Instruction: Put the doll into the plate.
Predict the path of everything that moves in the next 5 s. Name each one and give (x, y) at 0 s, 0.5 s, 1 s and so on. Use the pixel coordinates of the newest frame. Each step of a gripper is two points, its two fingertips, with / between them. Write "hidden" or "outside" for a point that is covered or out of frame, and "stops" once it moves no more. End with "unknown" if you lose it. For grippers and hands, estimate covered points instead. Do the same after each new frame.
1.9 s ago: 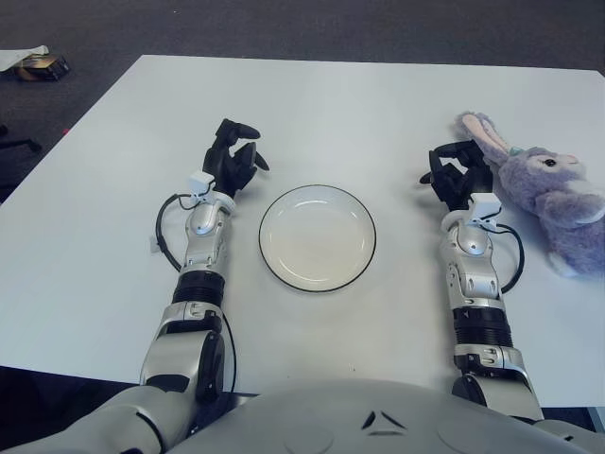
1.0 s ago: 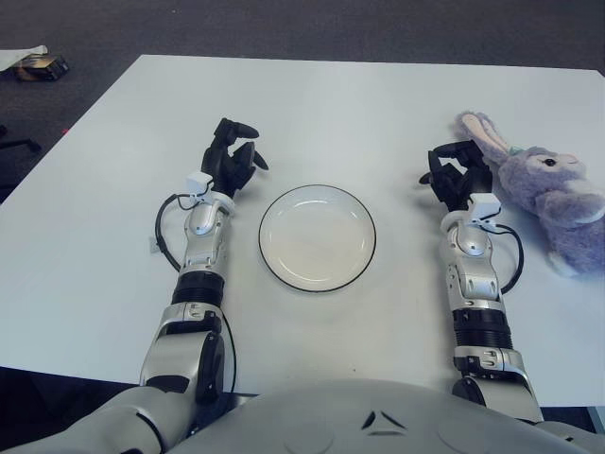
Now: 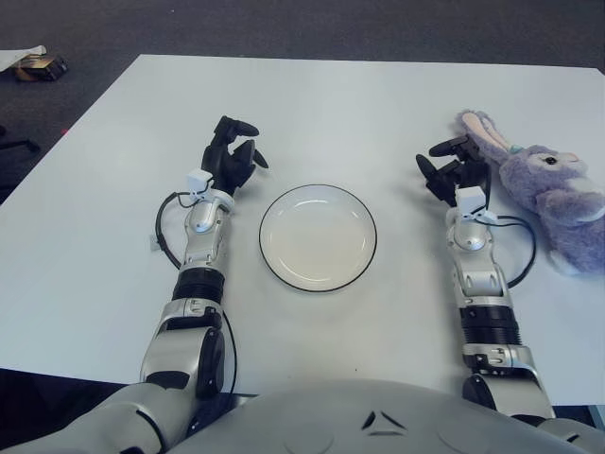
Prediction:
purple plush rabbit: (565, 197) (560, 189) stops
left gripper: (253, 140)/(259, 133) (250, 136)/(252, 129) (250, 133)/(252, 127) (253, 133)/(255, 126) (256, 133)/(257, 125) (259, 131)/(259, 122) (263, 129)/(262, 119) (263, 129)/(262, 119) (262, 128)/(260, 118) stops
right gripper: (418, 155)/(429, 152) (436, 132)/(458, 121) (446, 128)/(476, 103) (471, 148)/(510, 101) (494, 165)/(540, 104) (513, 175)/(567, 115) (533, 184)/(594, 125) (525, 199)/(583, 149) (521, 202)/(580, 156) (514, 206)/(571, 164) (517, 207)/(572, 165)

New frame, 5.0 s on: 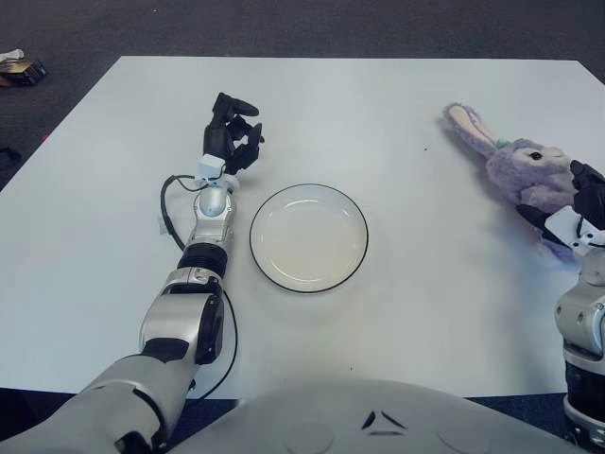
purple plush rabbit: (555, 189) (560, 189) (564, 186) (561, 183) (552, 178) (508, 168) (466, 155) (428, 149) (407, 146) (386, 142) (366, 138)
left gripper: (261, 123)/(259, 113) (261, 121)/(259, 111) (259, 119)/(257, 109) (257, 117)/(255, 107) (256, 117)/(254, 107) (260, 118)/(258, 107) (265, 120)/(262, 109) (266, 121)/(264, 110) (276, 130)/(273, 114) (287, 139)/(283, 118) (297, 147)/(292, 119)
right gripper: (517, 207)/(572, 165) (527, 206)/(577, 172) (534, 203)/(582, 175) (532, 197)/(578, 170) (525, 191)/(566, 163) (484, 183)/(512, 149) (448, 172)/(469, 136) (417, 167)/(431, 129) (398, 164)/(409, 125) (379, 161)/(387, 122) (360, 158)/(366, 119)

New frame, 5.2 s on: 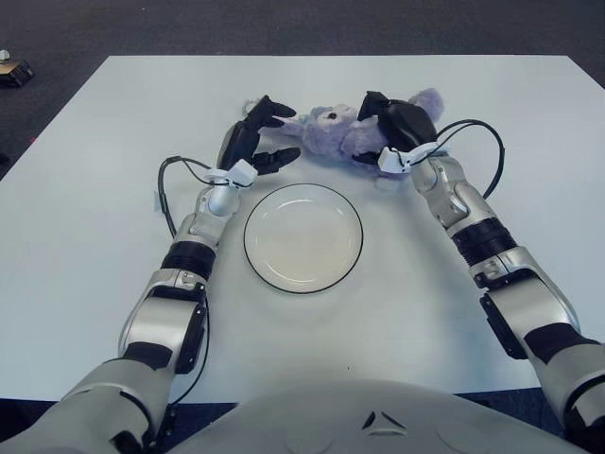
purple plush rabbit: (358, 137) (347, 138) (340, 142) (334, 146) (332, 149) (332, 150) (335, 151) (340, 151) stops
left gripper: (301, 150)/(296, 113) (302, 153)/(299, 96) (301, 160)/(297, 93) (301, 164)/(300, 95) (300, 167)/(303, 98) (298, 167)/(304, 110) (298, 164)/(302, 118) (299, 158)/(299, 122) (301, 154)/(296, 124) stops
right gripper: (353, 157)/(358, 119) (343, 162)/(345, 122) (336, 167)/(337, 127) (333, 174)/(332, 132) (334, 177)/(331, 137) (334, 180)/(329, 139) (335, 179)/(332, 141) (337, 178)/(336, 141) (342, 173)/(336, 124) (353, 164)/(343, 99) (369, 157)/(361, 87)

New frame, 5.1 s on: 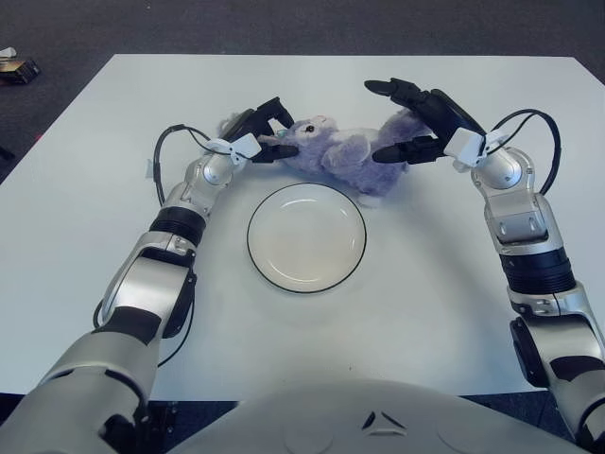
left gripper: (299, 150)/(292, 126) (299, 150)/(292, 126) (299, 150)/(293, 125) (300, 149)/(294, 124) (301, 147)/(295, 122) (302, 145)/(297, 120) stops
right gripper: (372, 156)/(364, 84) (387, 151)/(379, 76) (389, 163)/(379, 94) (384, 173)/(372, 113) (376, 176)/(365, 119) (365, 180)/(354, 126) (361, 180)/(353, 127) (360, 175)/(360, 125) (362, 167)/(368, 121) (367, 164)/(370, 117) (370, 165)/(372, 117)

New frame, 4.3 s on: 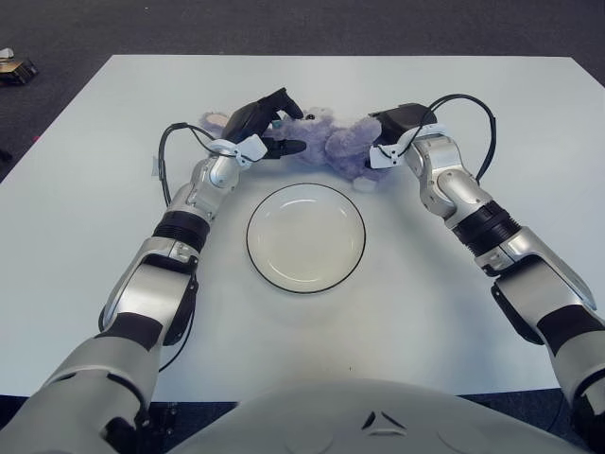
purple plush rabbit: (337, 143) (340, 143) (343, 143) (352, 146) (363, 143) (369, 134) (374, 123) (376, 114) (371, 114) (362, 121) (350, 136)
left gripper: (306, 146)/(302, 118) (307, 145)/(302, 119) (307, 145)/(302, 120) (302, 142)/(294, 121) (285, 117)/(273, 96) (248, 101)/(233, 76) (203, 84)/(177, 40) (182, 79)/(147, 35) (173, 81)/(137, 44) (171, 84)/(135, 52) (176, 88)/(141, 57)
right gripper: (366, 164)/(369, 117) (369, 165)/(371, 117) (372, 166)/(373, 116) (382, 166)/(378, 117) (403, 161)/(391, 112) (410, 155)/(400, 102) (415, 147)/(408, 94) (420, 144)/(415, 87) (419, 147)/(414, 87) (418, 156)/(404, 93) (413, 168)/(392, 105)

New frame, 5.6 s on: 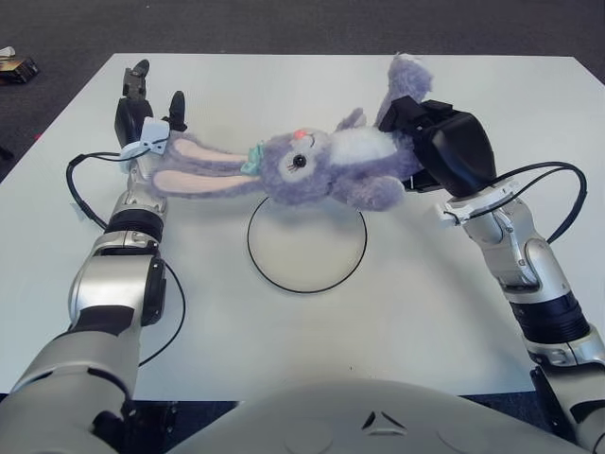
purple plush rabbit: (339, 164) (337, 170) (334, 177) (332, 185) (330, 192) (328, 195) (327, 198) (330, 199) (336, 196) (348, 193) (358, 191)
left gripper: (181, 91)/(147, 61) (181, 93)/(150, 62) (186, 92)/(156, 62) (188, 92)/(159, 62) (190, 92)/(161, 61) (191, 92)/(163, 62) (193, 92)/(164, 62) (194, 91)/(166, 62) (196, 91)/(168, 61) stops
right gripper: (403, 185)/(379, 129) (399, 191)/(374, 135) (397, 195)/(372, 141) (395, 203)/(369, 149) (392, 212)/(366, 156) (385, 220)/(361, 158) (381, 227)/(354, 155) (385, 227)/(353, 148) (394, 227)/(362, 140) (414, 222)/(383, 126) (444, 209)/(416, 108)

